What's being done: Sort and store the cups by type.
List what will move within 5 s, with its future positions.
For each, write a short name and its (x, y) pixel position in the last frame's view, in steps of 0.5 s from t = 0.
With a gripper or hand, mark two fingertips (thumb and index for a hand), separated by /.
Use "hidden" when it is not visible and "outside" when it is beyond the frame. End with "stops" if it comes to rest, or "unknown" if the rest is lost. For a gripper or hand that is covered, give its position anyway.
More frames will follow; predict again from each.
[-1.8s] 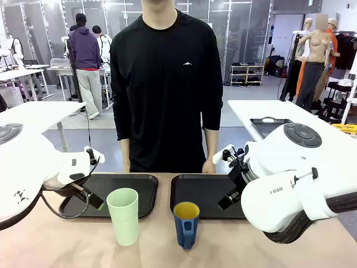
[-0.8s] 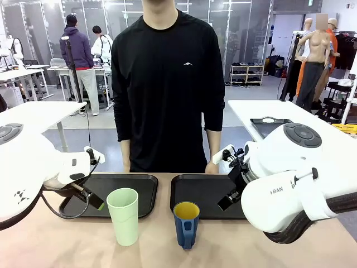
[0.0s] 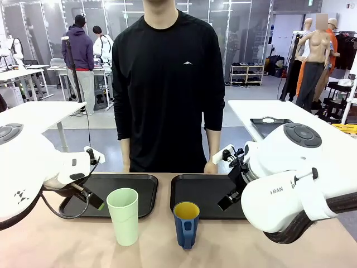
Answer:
hand on the left: (131, 175)/(128, 183) (131, 174)/(128, 183) (131, 174)/(128, 183) (131, 174)/(128, 183) (131, 174)/(128, 183) (131, 175)/(128, 183) (130, 175)/(128, 183) (130, 175)/(128, 184) (129, 175)/(127, 183) (129, 159)/(125, 167) (120, 77)/(109, 66)
robot's left gripper: (101, 207)/(83, 195) (100, 196)/(80, 186) (99, 180)/(71, 178) (101, 173)/(72, 172) (101, 173)/(71, 171) (86, 169)/(56, 171) (74, 175)/(47, 177) (74, 175)/(51, 173) stops
robot's right gripper: (241, 192)/(222, 206) (243, 186)/(221, 198) (253, 169)/(222, 174) (252, 163)/(220, 168) (252, 163)/(220, 168) (265, 165)/(234, 168) (278, 169)/(250, 170) (280, 169)/(255, 171) stops

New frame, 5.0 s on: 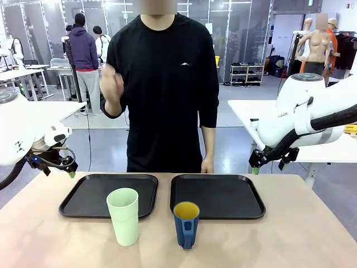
hand on the left: (120, 77)/(109, 66) (133, 131)/(118, 144) (140, 153)/(124, 175) (145, 153)/(128, 174) stops
hand on the right: (202, 173)/(206, 179) (198, 167)/(200, 174) (197, 167)/(199, 173) (202, 170)/(205, 176) (206, 172)/(210, 177) stops
robot's left gripper: (73, 176)/(50, 173) (73, 176)/(50, 173) (73, 176)/(50, 173) (73, 176)/(50, 173) (72, 177)/(51, 171) (50, 190)/(45, 172) (36, 203)/(46, 181) (36, 204)/(46, 181) (49, 222)/(63, 201) (68, 228)/(81, 207) (79, 224)/(91, 203)

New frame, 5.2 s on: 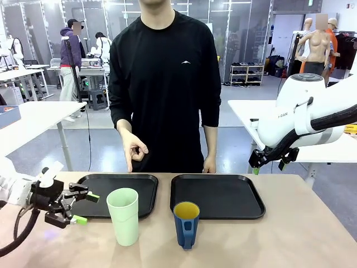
hand on the left: (147, 152)/(130, 173) (149, 153)/(132, 173) (150, 153)/(133, 173) (151, 154)/(135, 173) (153, 154)/(137, 174) (155, 154)/(139, 174) (155, 155)/(139, 175) (154, 155)/(137, 175) (152, 155)/(136, 175) (143, 158)/(131, 173) (129, 167)/(126, 175)
robot's left gripper: (86, 223)/(97, 201) (93, 219)/(104, 198) (93, 219)/(104, 198) (96, 229)/(108, 208) (107, 220)/(117, 200) (111, 223)/(122, 204) (118, 227)/(129, 208) (124, 230)/(136, 210) (131, 229)/(142, 212) (134, 226)/(144, 210) (121, 228)/(135, 210)

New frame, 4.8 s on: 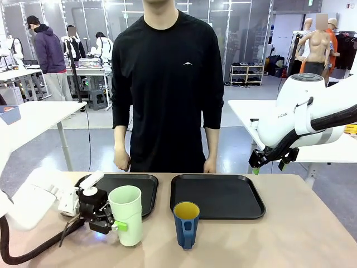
light green cup: (127, 215) (106, 207) (101, 202) (100, 200) (100, 200) (100, 200) (101, 200) (104, 183) (107, 171) (107, 173) (108, 175)
hand on the left: (130, 162)/(126, 170) (128, 174)/(126, 181) (129, 176)/(126, 183) (127, 170)/(123, 177) (116, 111)/(111, 119) (122, 142)/(108, 164) (126, 145)/(113, 166) (131, 145)/(119, 166) (136, 145)/(123, 165) stops
hand on the right: (205, 174)/(209, 180) (202, 175)/(206, 182) (203, 173)/(207, 179) (203, 173)/(207, 179) (196, 172)/(200, 177) (195, 168)/(197, 173) (192, 169)/(195, 173) (197, 170)/(200, 175) (200, 171)/(204, 176) stops
robot's left gripper: (128, 228)/(141, 210) (108, 221)/(121, 202) (104, 213)/(115, 195) (104, 213)/(115, 195) (104, 214)/(115, 195) (104, 214)/(115, 195) (105, 213)/(116, 195) (110, 190)/(118, 175) (111, 179)/(118, 166) (110, 182)/(118, 168) (112, 184)/(119, 172)

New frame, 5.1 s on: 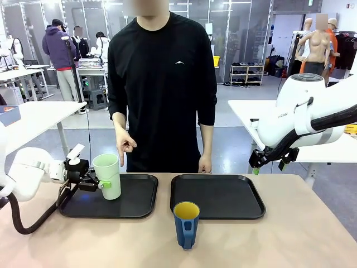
hand on the left: (136, 146)/(122, 166) (137, 147)/(123, 167) (137, 147)/(122, 167) (132, 160)/(123, 171) (129, 170)/(124, 176) (128, 175)/(125, 182) (130, 175)/(127, 183) (130, 175)/(127, 183) (129, 175)/(127, 183) (127, 174)/(125, 182) (123, 171)/(121, 179)
hand on the right: (200, 171)/(204, 176) (201, 171)/(205, 176) (201, 171)/(205, 176) (200, 171)/(204, 176) (200, 172)/(203, 177) (199, 172)/(203, 177) (201, 172)/(205, 177) (201, 171)/(205, 176) (193, 156)/(200, 161) (183, 145)/(194, 154) (173, 148)/(188, 164)
robot's left gripper: (112, 185)/(119, 172) (111, 188)/(119, 175) (109, 190)/(118, 176) (107, 191)/(116, 177) (100, 191)/(108, 177) (94, 191)/(101, 177) (95, 191)/(102, 177) (95, 191)/(102, 177) (85, 191)/(93, 176) (62, 196)/(69, 177) (40, 201)/(49, 181)

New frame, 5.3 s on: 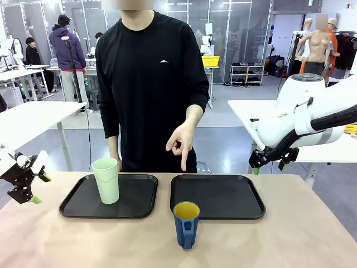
hand on the left: (121, 169)/(119, 178) (122, 171)/(120, 180) (125, 172)/(122, 181) (127, 173)/(124, 182) stops
robot's right gripper: (280, 170)/(256, 173) (280, 170)/(256, 173) (280, 168)/(257, 173) (279, 163)/(270, 182) (272, 167)/(277, 188) (272, 168)/(279, 190) (270, 178)/(280, 200) (245, 204)/(258, 226) (222, 208)/(232, 232) (210, 207)/(220, 230) (207, 205)/(216, 226)

